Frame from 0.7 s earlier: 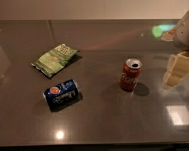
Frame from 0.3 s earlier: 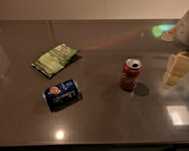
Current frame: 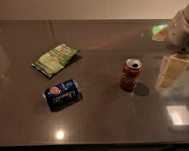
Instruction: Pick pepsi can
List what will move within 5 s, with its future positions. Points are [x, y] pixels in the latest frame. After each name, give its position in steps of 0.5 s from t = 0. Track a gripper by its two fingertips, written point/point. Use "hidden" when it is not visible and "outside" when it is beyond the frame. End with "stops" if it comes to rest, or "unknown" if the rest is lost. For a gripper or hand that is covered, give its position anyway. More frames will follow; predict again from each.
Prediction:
robot gripper: [161, 89]/[154, 39] [144, 94]/[130, 42] [126, 97]/[107, 47] [107, 99]/[88, 53] [94, 102]/[79, 60] [86, 106]/[72, 68] [79, 110]/[64, 73] [73, 113]/[56, 76] [67, 114]/[52, 79] [61, 111]/[52, 85] [60, 104]/[53, 84]

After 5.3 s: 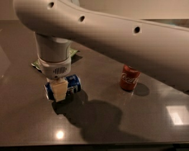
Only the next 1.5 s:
blue Pepsi can: [63, 88] [66, 80] [66, 77] [66, 76]
robot gripper: [60, 101]/[53, 81] [62, 92]/[56, 72] [62, 88]/[57, 67] [61, 87]/[57, 65]

